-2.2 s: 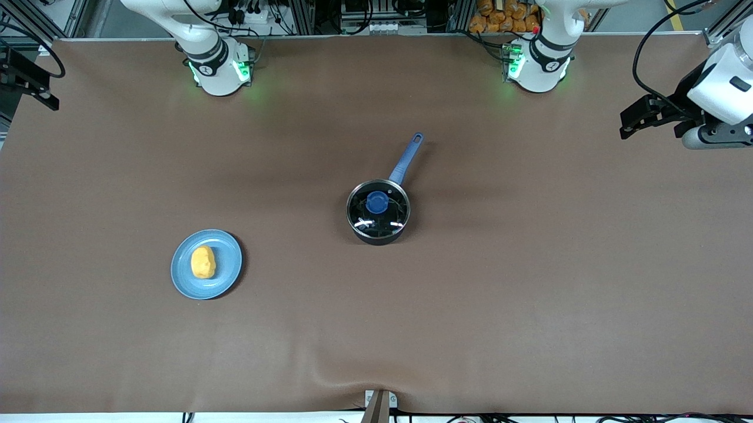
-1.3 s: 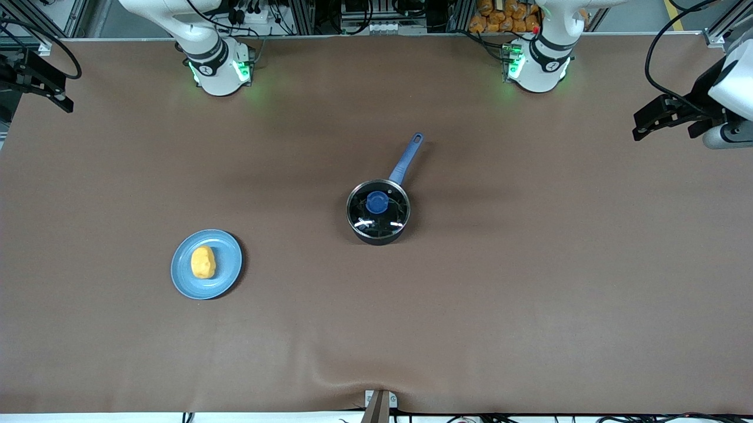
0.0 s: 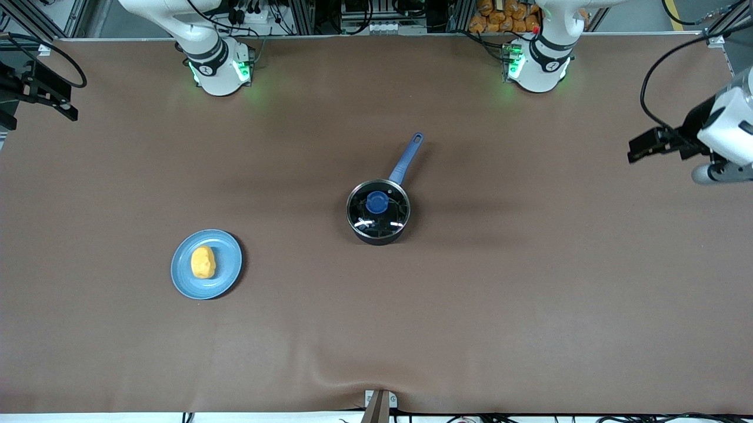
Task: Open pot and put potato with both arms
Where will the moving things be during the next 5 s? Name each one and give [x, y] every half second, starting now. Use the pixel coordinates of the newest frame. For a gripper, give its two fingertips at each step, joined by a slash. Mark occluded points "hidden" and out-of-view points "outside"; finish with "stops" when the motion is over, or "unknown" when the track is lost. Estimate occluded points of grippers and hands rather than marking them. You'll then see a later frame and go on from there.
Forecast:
robot's left gripper: [631, 158]/[679, 154] [619, 194]/[664, 191] [617, 198]/[662, 194] [620, 199]/[665, 196] [606, 200]/[651, 199] [570, 200]/[617, 204] [494, 210]/[537, 216] [415, 214]/[455, 217] [381, 215]/[418, 221] [363, 212]/[399, 216] [358, 207]/[392, 208]
robot's right gripper: [21, 129]/[77, 120] [22, 135]/[77, 127] [38, 170]/[89, 164] [77, 206]/[122, 199] [109, 223]/[150, 215] [128, 235]/[166, 228] [149, 249]/[185, 242] [172, 260]/[205, 255] [184, 266]/[215, 261] [188, 269]/[219, 265] [195, 269]/[213, 267]

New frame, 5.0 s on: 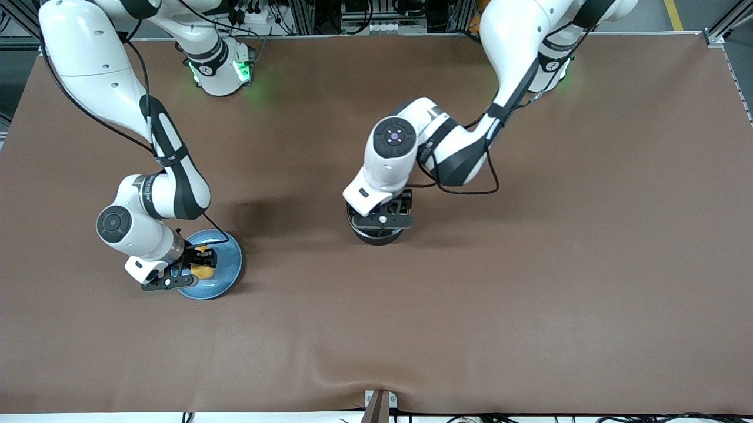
yellow potato: [204, 262] [204, 262] [204, 262] [204, 262] [203, 262] [195, 263] [171, 256] [184, 244] hidden [366, 202] [371, 208]
glass lid with blue knob: [378, 208] [378, 208] [378, 208] [378, 208] [379, 207] [404, 206] [502, 218] [571, 234] [566, 241] [558, 243] [558, 244]
robot's left gripper: [359, 208]/[394, 209] [360, 205]/[394, 206] [359, 202]/[392, 204] [363, 203]/[391, 204] [366, 202]/[386, 204] [384, 196]/[408, 198] [482, 206]/[510, 206] [585, 239]/[609, 236] [563, 242]/[583, 240] [554, 242]/[573, 240] [556, 248]/[585, 245]
robot's right gripper: [195, 269]/[213, 267] [195, 269]/[213, 266] [195, 269]/[213, 266] [195, 269]/[213, 266] [195, 269]/[213, 266] [188, 271]/[207, 269] [158, 263]/[180, 259] [208, 238]/[231, 235] [301, 209]/[324, 210] [355, 202]/[375, 203] [363, 210]/[382, 211]

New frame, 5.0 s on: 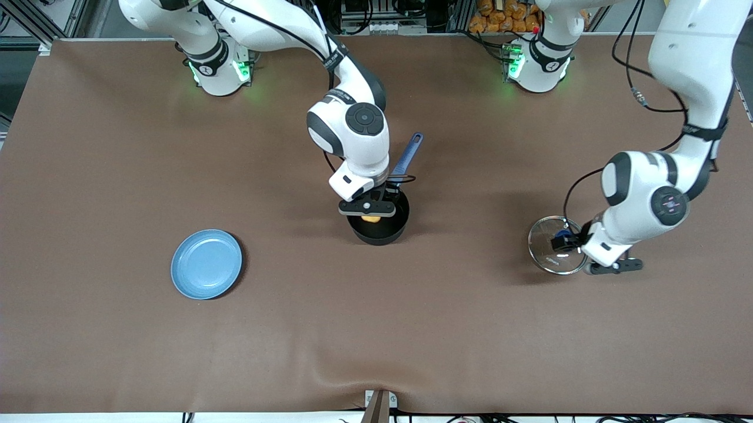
robot's left gripper: [558, 250]/[588, 246] [625, 230]/[667, 224] [640, 188]/[689, 182] [628, 162]/[676, 158] [638, 159]/[686, 155] [641, 152]/[689, 148] [646, 148]/[695, 144] [652, 148]/[702, 143] [649, 145]/[700, 140] stops
robot's right gripper: [363, 210]/[382, 211] [369, 211]/[387, 212] [368, 217]/[387, 217] [366, 218]/[385, 219] [364, 218]/[386, 220] [363, 220]/[386, 222] [319, 196]/[346, 198] [183, 154]/[220, 153] [56, 150]/[112, 141] outside/[58, 143] outside/[42, 140]

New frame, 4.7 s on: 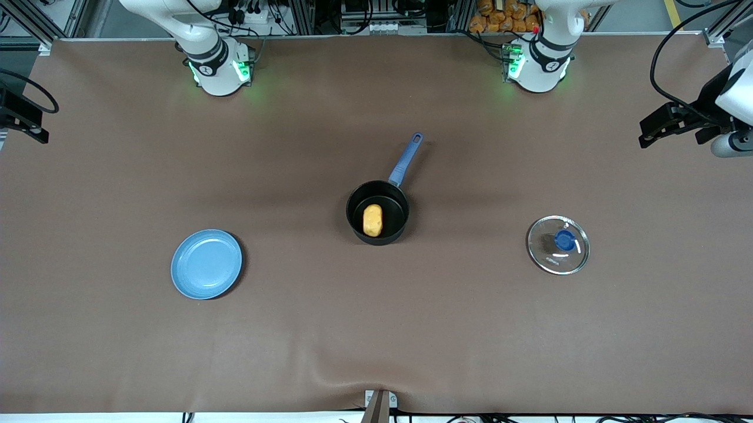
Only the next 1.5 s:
robot's right gripper: outside/[47, 142] outside/[51, 138] [8, 141]/[62, 135] unknown

